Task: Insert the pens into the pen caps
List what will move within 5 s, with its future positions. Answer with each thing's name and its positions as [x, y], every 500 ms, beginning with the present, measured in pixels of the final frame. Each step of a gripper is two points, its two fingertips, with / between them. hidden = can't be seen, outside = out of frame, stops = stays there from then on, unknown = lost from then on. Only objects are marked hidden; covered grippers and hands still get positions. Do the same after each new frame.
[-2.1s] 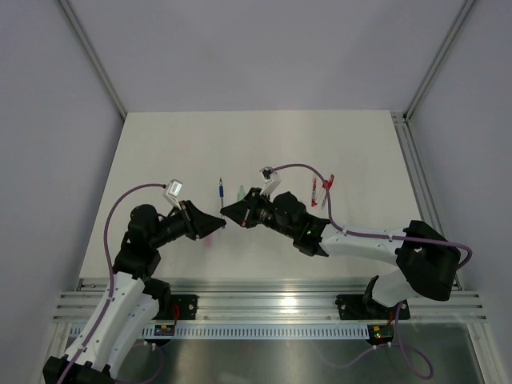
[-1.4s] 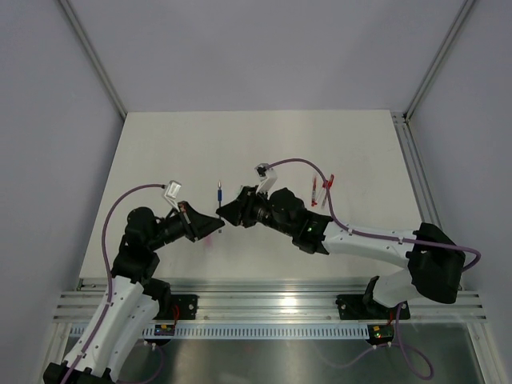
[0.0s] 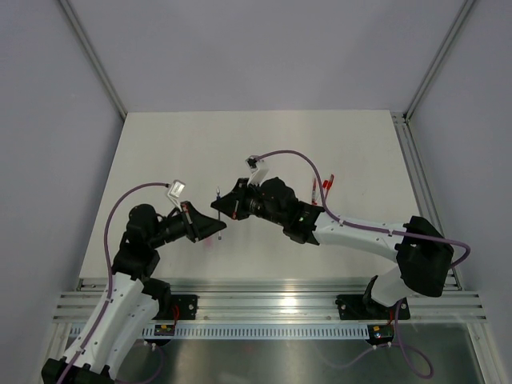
blue pen: [219, 214] [207, 207] [202, 211] [203, 212] [203, 212] [203, 212] [223, 227] [240, 237] [239, 232] stops
robot's left gripper: [225, 223]/[225, 223] [212, 216]/[212, 216] [207, 220]/[207, 220] [207, 222]/[208, 222] [207, 222]/[207, 222] [207, 222]/[208, 222] [226, 235]/[226, 235] [243, 247]/[243, 248] [243, 242]/[243, 243] stops
robot's right gripper: [214, 204]/[214, 204] [234, 200]/[238, 199] [256, 200]/[260, 200] [253, 198]/[257, 198] [253, 198]/[256, 198] [257, 200]/[257, 200] [258, 206]/[258, 206] [249, 195]/[249, 195] [247, 200]/[247, 200] stops

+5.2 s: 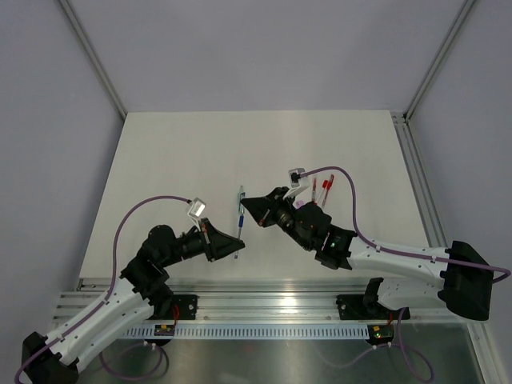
blue pen: [239, 232] [238, 231] [239, 229] [240, 226] [240, 216] [238, 219] [236, 227] [234, 229] [238, 228] [240, 234] [242, 237]
robot's left gripper: [244, 242]/[244, 243] [242, 241]/[243, 241] [243, 238]/[243, 238] [244, 235]/[244, 235] [246, 225]/[247, 226] [244, 231]/[244, 232] [242, 240]/[242, 240] [241, 241]/[241, 241] [244, 238]/[244, 238] [243, 244]/[243, 245] [245, 245]/[246, 246]
robot's right gripper: [244, 199]/[244, 199] [245, 198]/[245, 198] [245, 199]/[245, 199] [244, 202]/[244, 202] [251, 205]/[256, 203] [248, 200]/[264, 191] [226, 198]/[237, 191] [227, 199]/[227, 199] [230, 197]/[230, 197] [232, 206]/[232, 206] [237, 206]/[237, 206]

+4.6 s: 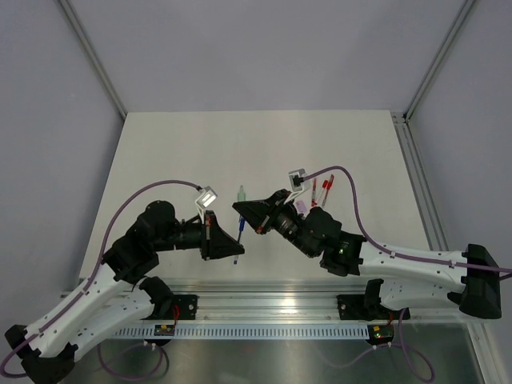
blue pen: [240, 236] [242, 238] [248, 235] [268, 215] [278, 207] [280, 207] [282, 208] [282, 208] [282, 208] [282, 208] hidden
green highlighter: [242, 200] [242, 200] [242, 200] [242, 200] [242, 200] [242, 200] [242, 200] [243, 199] [244, 197] [245, 197] [249, 214]
robot's left gripper: [244, 245]/[244, 246] [244, 247]/[245, 247] [240, 227]/[244, 231] [215, 230]/[226, 233] [197, 234]/[213, 231] [201, 230]/[220, 228] [215, 211]/[232, 209] [176, 211]/[194, 212] [176, 216]/[196, 219] [182, 218]/[201, 222] [213, 221]/[227, 225]
robot's right gripper: [234, 207]/[234, 207] [235, 208]/[235, 208] [247, 203]/[247, 203] [272, 187]/[272, 187] [279, 187]/[280, 187] [277, 185]/[289, 184] [253, 192]/[264, 190] [238, 213]/[251, 210] [242, 209]/[246, 209] [248, 206]/[252, 205] [256, 229]/[260, 228]

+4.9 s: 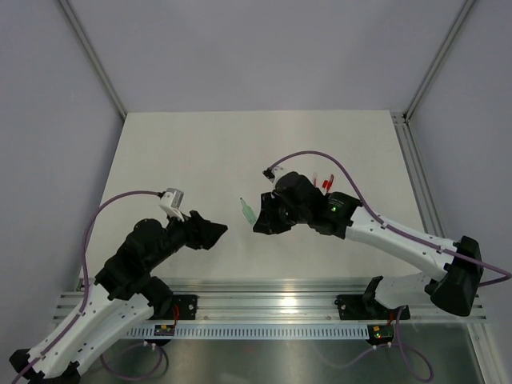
green highlighter: [249, 213] [248, 226] [245, 227] [242, 230] [242, 220] [238, 218] [237, 220] [237, 220] [237, 218] [235, 221] [234, 224]
robot's left gripper: [211, 222]/[226, 225] [231, 215]/[240, 215] [239, 215]/[244, 215] [242, 214]/[245, 214] [221, 211]/[228, 216] [231, 222]/[239, 228] [237, 224]/[240, 227] [239, 227]/[239, 228] [239, 232]/[240, 233] [238, 236]/[239, 238] [238, 237]/[239, 238]
robot's right gripper: [256, 228]/[260, 227] [256, 241]/[260, 239] [252, 241]/[256, 240] [252, 249]/[256, 247] [251, 236]/[255, 234] [247, 236]/[251, 234] [246, 239]/[250, 237] [249, 224]/[253, 223] [239, 198]/[244, 197] [233, 201]/[238, 200] [233, 215]/[237, 214]

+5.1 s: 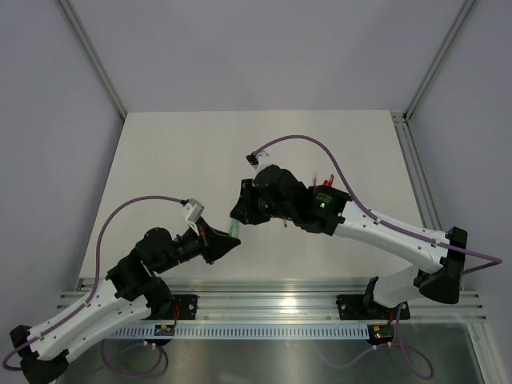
green highlighter: [234, 225] [236, 229] [235, 233] [248, 222] [263, 210] [258, 202] [258, 201] [258, 201] [258, 201] [258, 201] hidden
robot's left gripper: [238, 237]/[239, 238] [237, 239]/[239, 240] [233, 247]/[235, 248] [238, 231]/[250, 236] [216, 233]/[233, 234] [195, 247]/[214, 244] [202, 242]/[216, 240] [206, 237]/[213, 236] [212, 237]/[216, 237] [223, 222]/[224, 222] [233, 216]/[234, 216]
robot's right gripper: [233, 215]/[237, 214] [235, 219]/[239, 219] [233, 228]/[237, 227] [248, 209]/[252, 209] [264, 199]/[268, 199] [261, 193]/[271, 192] [265, 190]/[266, 190] [256, 192]/[258, 192] [252, 191]/[257, 191] [238, 197]/[253, 195] [232, 210]/[241, 208]

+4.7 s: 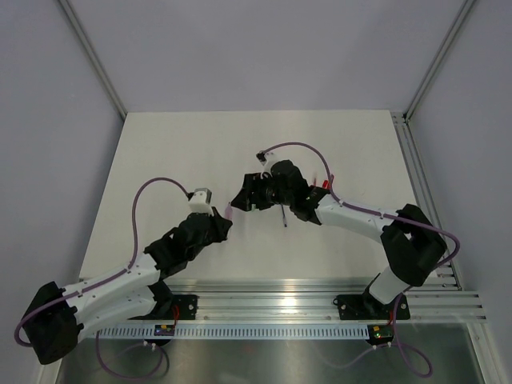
pink highlighter: [228, 216] [232, 212] [230, 210] [218, 225] [217, 225] [206, 221] [195, 220] [194, 222] [194, 222] [196, 221] [217, 220]
pink highlighter cap: hidden hidden hidden hidden hidden hidden hidden [301, 206] [301, 206] [300, 206] [288, 191]
robot's left gripper: [227, 221]/[229, 221] [233, 216]/[235, 216] [228, 217]/[237, 218] [230, 227]/[236, 231] [225, 237]/[227, 240] [220, 237]/[221, 238] [202, 232]/[203, 233] [200, 234]/[202, 235] [200, 234]/[202, 235] [203, 232]/[204, 233] [221, 232]/[222, 233]
robot's right gripper: [233, 203]/[247, 200] [233, 209]/[235, 208] [231, 209]/[231, 209] [219, 224]/[219, 224] [216, 223]/[216, 223] [221, 227]/[225, 220] [281, 204]/[285, 204] [294, 202]/[306, 200] [296, 208]/[307, 205] [296, 206]/[302, 204] [295, 193]/[300, 192]

